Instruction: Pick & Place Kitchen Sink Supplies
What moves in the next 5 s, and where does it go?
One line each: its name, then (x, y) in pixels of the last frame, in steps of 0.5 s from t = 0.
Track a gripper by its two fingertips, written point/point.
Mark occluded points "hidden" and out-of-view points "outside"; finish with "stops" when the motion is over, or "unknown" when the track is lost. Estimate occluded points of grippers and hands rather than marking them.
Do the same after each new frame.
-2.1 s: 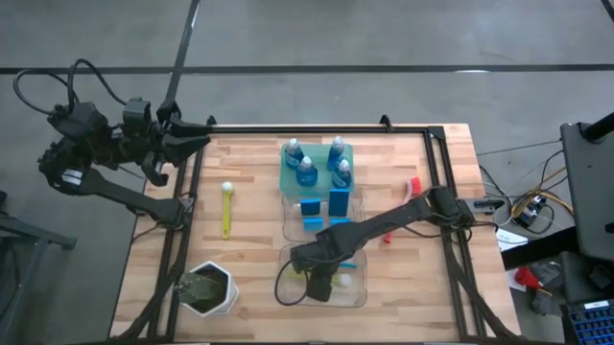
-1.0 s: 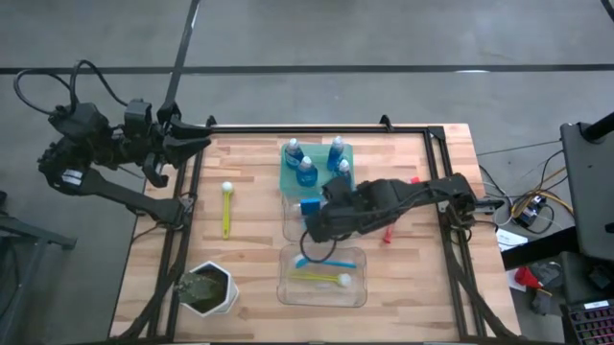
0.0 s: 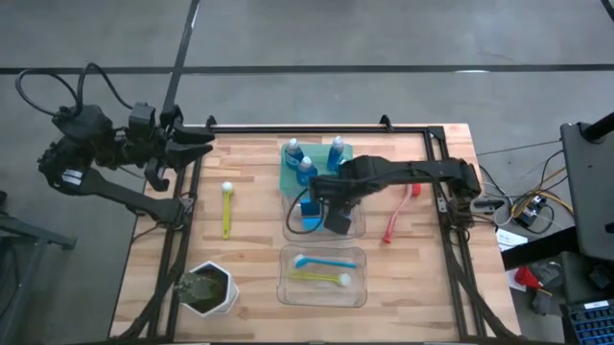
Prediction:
robot's right gripper: (337, 207)/(338, 202) (333, 205)/(334, 197) (333, 199)/(334, 192) (334, 197)/(335, 192) (335, 200)/(335, 197) (335, 196)/(335, 192) (333, 195)/(334, 191) (334, 197)/(334, 192) (334, 195)/(334, 195) (332, 190)/(332, 190) (343, 178)/(343, 178)

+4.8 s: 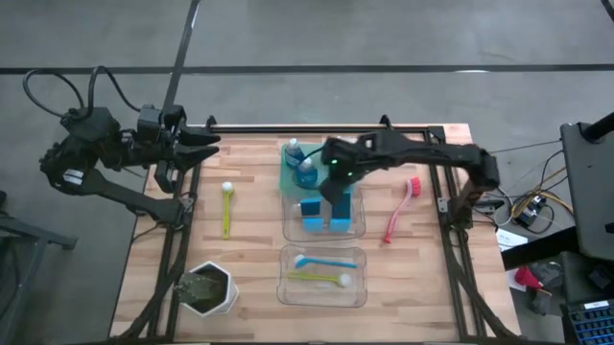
pink dish brush: (403, 209) (403, 209) (403, 209) (403, 209) (402, 209) (399, 208) (401, 209) (397, 204) (394, 193) (374, 195) (339, 228)
robot's right gripper: (331, 180)/(331, 180) (360, 192)/(362, 191) (380, 211)/(394, 213) (394, 207)/(406, 212) (397, 198)/(408, 203) (399, 198)/(408, 201) (398, 200)/(404, 203) (393, 197)/(396, 198) (386, 187)/(388, 187) (368, 183)/(370, 182) (326, 223)/(327, 220)

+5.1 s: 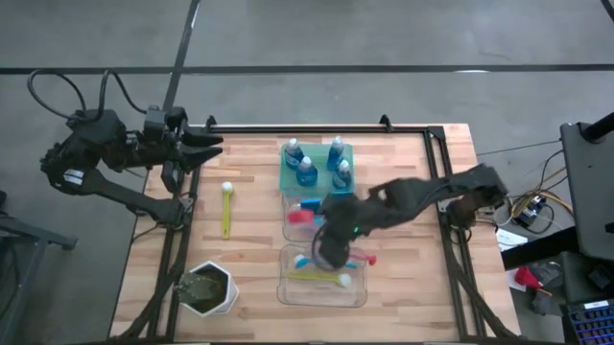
pink dish brush: (332, 238) (314, 269) (322, 273) (323, 272) (321, 272) (322, 274) (322, 276) stops
robot's left gripper: (224, 140)/(224, 148) (224, 144)/(223, 152) (223, 144)/(222, 153) (223, 145)/(222, 154) (223, 145)/(222, 154) (223, 146)/(222, 155) (223, 146)/(222, 155) (223, 148)/(222, 157) (227, 168)/(228, 176) (229, 160)/(235, 166) (224, 177)/(232, 179)
robot's right gripper: (321, 235)/(322, 232) (302, 267)/(304, 264) (312, 272)/(314, 270) (314, 270)/(316, 268) (310, 270)/(313, 268) (312, 272)/(314, 270) (312, 276)/(315, 273) (306, 280)/(312, 273) (282, 249)/(287, 242) (280, 198)/(285, 192) (284, 155)/(288, 149)

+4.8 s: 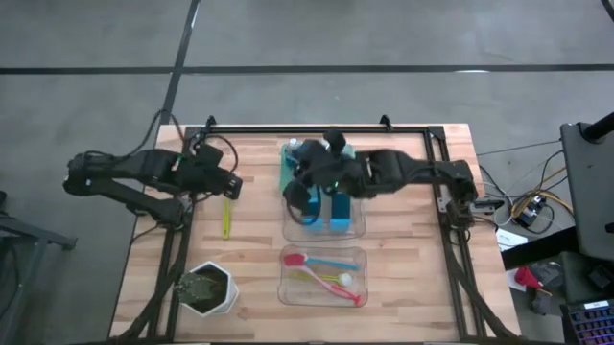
yellow-green brush with white head: (226, 210) (226, 210) (226, 210) (226, 210) (228, 209) (234, 208) (240, 209) (247, 211) (249, 211) (250, 211) (255, 210)
robot's left gripper: (227, 170)/(234, 173) (221, 190)/(233, 192) (216, 198)/(231, 199) (218, 204)/(232, 204) (225, 205)/(232, 205) (235, 202)/(239, 203) (248, 195)/(249, 195) (238, 204)/(249, 206) (242, 206)/(252, 209) (249, 207)/(251, 208) (256, 207)/(257, 208)

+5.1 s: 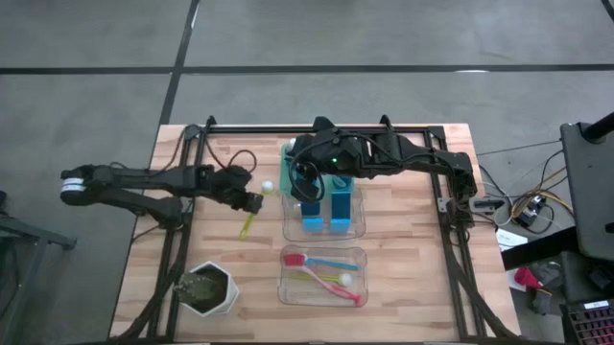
yellow-green brush with white head: (256, 210) (268, 203) (290, 220) (308, 239) (318, 256) (317, 267) (318, 275) (319, 281) stops
robot's left gripper: (258, 206)/(259, 206) (269, 198)/(270, 199) (291, 216)/(292, 217) (312, 238)/(313, 240) (321, 259)/(320, 262) (320, 269)/(319, 272) (319, 272)/(319, 275) (325, 267)/(323, 274) (342, 257)/(341, 264) (346, 232)/(346, 232) (327, 190)/(327, 190)
robot's right gripper: (286, 159)/(288, 155) (287, 159)/(288, 155) (295, 147)/(297, 144) (320, 130)/(321, 126) (338, 123)/(340, 120) (342, 124)/(343, 121) (343, 122)/(344, 119) (343, 123)/(344, 120) (344, 124)/(345, 121) (341, 134)/(341, 131) (336, 142)/(336, 142)

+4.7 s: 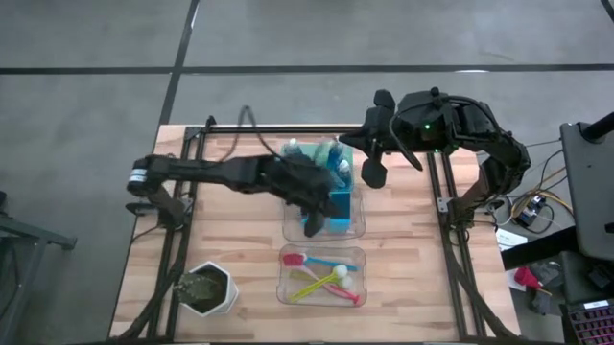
robot's left gripper: (343, 216)/(343, 216) (309, 173)/(309, 173) (257, 156)/(257, 156) (234, 158)/(234, 158) (239, 168)/(239, 168) (240, 186)/(240, 186) (243, 192)/(243, 192) (242, 189)/(242, 189) (241, 187)/(241, 187) (243, 193)/(243, 193) (244, 194)/(244, 194)
robot's right gripper: (339, 140)/(339, 140) (326, 156)/(326, 156) (307, 164)/(307, 164) (338, 154)/(338, 154) (364, 178)/(364, 178) (376, 192)/(376, 192) (385, 201)/(385, 201) (381, 206)/(381, 206) (383, 209)/(383, 208) (391, 207)/(391, 207) (387, 210)/(387, 210)

